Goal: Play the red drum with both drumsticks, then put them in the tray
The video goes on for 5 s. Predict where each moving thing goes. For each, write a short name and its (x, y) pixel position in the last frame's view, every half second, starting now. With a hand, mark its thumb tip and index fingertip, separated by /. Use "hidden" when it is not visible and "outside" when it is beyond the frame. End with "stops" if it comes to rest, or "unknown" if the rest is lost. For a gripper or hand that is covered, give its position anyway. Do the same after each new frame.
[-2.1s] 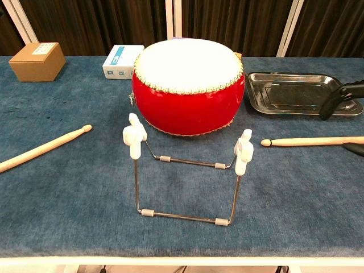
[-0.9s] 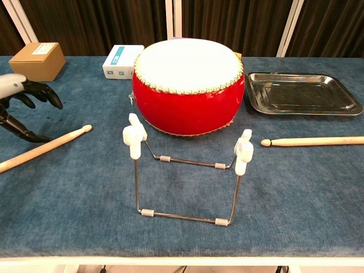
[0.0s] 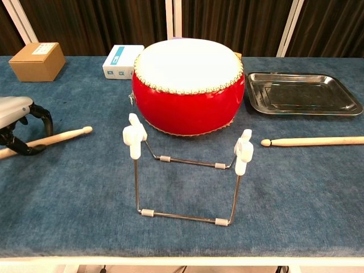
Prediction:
plain wooden drumstick: (30, 146) (27, 115) (15, 81) (0, 93) (0, 105) (1, 117) (1, 118) (1, 125) (8, 104) (4, 86) (2, 63)
left robot hand: (45, 147)/(50, 135) (37, 113)/(38, 101) (7, 67)/(16, 64) (8, 77)/(6, 63) (7, 83)/(2, 74) (29, 83)/(14, 79) (39, 102)/(23, 97) (44, 128)/(27, 121) (48, 128)/(24, 121) (18, 113)/(4, 103) outside

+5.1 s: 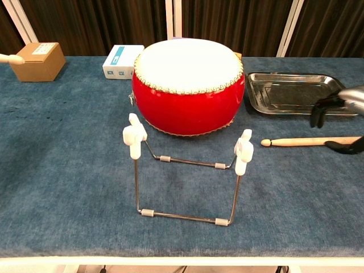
plain wooden drumstick: (2, 59) (2, 64) (1, 63) (1, 61) (1, 58) (1, 61) (1, 63) (1, 64) (1, 68) (1, 62) (16, 22)
wooden drumstick with black ring: (322, 141) (322, 141) (322, 142) (322, 132) (325, 101) (331, 89) (330, 99) (327, 100) (325, 103) (315, 95) (317, 48)
right robot hand: (326, 144)/(313, 126) (304, 148)/(296, 134) (298, 148)/(294, 139) (299, 132)/(299, 121) (320, 88)/(320, 84) (333, 66)/(321, 71) (315, 83)/(305, 83) (288, 116)/(286, 115) (278, 128)/(282, 121) (308, 120)/(296, 106) (321, 70)/(314, 57)

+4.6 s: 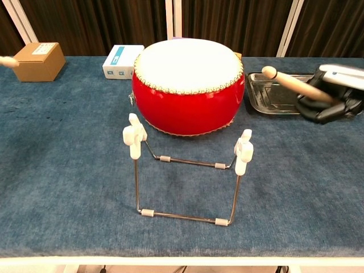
plain wooden drumstick: (1, 60) (20, 13) (63, 10) (94, 28) (103, 32) (95, 15) (94, 16) (101, 37) (104, 46) hidden hidden
wooden drumstick with black ring: (313, 93) (318, 36) (282, 25) (262, 12) (257, 13) (255, 28) (254, 28) (252, 12) (249, 9) (280, 30) (317, 39)
left robot hand: outside (35, 40)/(24, 22) (75, 35)/(66, 19) (102, 52)/(97, 37) (106, 57)/(104, 41) (100, 40)/(95, 24) (99, 40)/(94, 25) (105, 60)/(103, 45) (100, 52)/(96, 41) (50, 3)/(40, 0) (19, 4)/(7, 0)
right robot hand: (316, 118)/(300, 102) (322, 57)/(317, 46) (287, 45)/(282, 34) (268, 31)/(263, 20) (263, 33)/(258, 21) (263, 46)/(257, 35) (262, 46)/(256, 35) (258, 31)/(253, 19) (257, 27)/(252, 15) (290, 48)/(283, 37) (327, 57)/(322, 46)

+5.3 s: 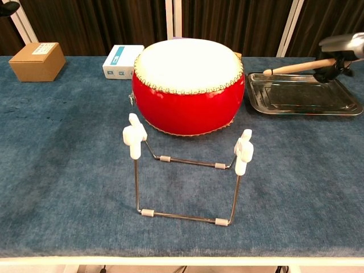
plain wooden drumstick: hidden hidden (57, 0) (76, 0) (96, 1) (109, 2) (115, 2) (117, 2) (116, 1) (118, 0) (130, 0)
wooden drumstick with black ring: (312, 65) (300, 91) (297, 102) stops
left robot hand: (19, 5)/(6, 0) (19, 5)/(6, 0) (37, 14)/(25, 2) (79, 24)/(70, 6) (104, 27)/(98, 10) (116, 28)/(110, 11) (120, 28)/(116, 11) (122, 28)/(118, 12) (121, 27)/(117, 11) (117, 34)/(111, 9) (104, 39)/(93, 6)
right robot hand: (319, 81)/(315, 72) (311, 100)/(302, 81) (310, 83)/(303, 61) (269, 34)/(268, 17) (207, 13)/(214, 5) (157, 11)/(172, 10) (148, 13)/(163, 9) (142, 11)/(157, 7) (139, 8)/(154, 5) (140, 5)/(153, 3) (154, 4)/(166, 1)

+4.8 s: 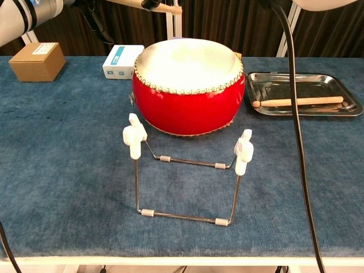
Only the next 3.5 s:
plain wooden drumstick: (121, 0) (144, 0) (211, 6) (314, 36) (326, 72) (319, 86) (309, 81) (308, 83)
left robot hand: (113, 42)/(102, 8) (90, 34)/(78, 3) (50, 26)/(38, 0) (11, 23)/(0, 0) outside outside outside outside
right robot hand: (143, 5)/(155, 2) (170, 3)/(183, 1) (240, 7)/(252, 4) (319, 15)/(330, 10) (348, 76)/(344, 69) (350, 76)/(345, 72) (352, 78)/(338, 65) outside

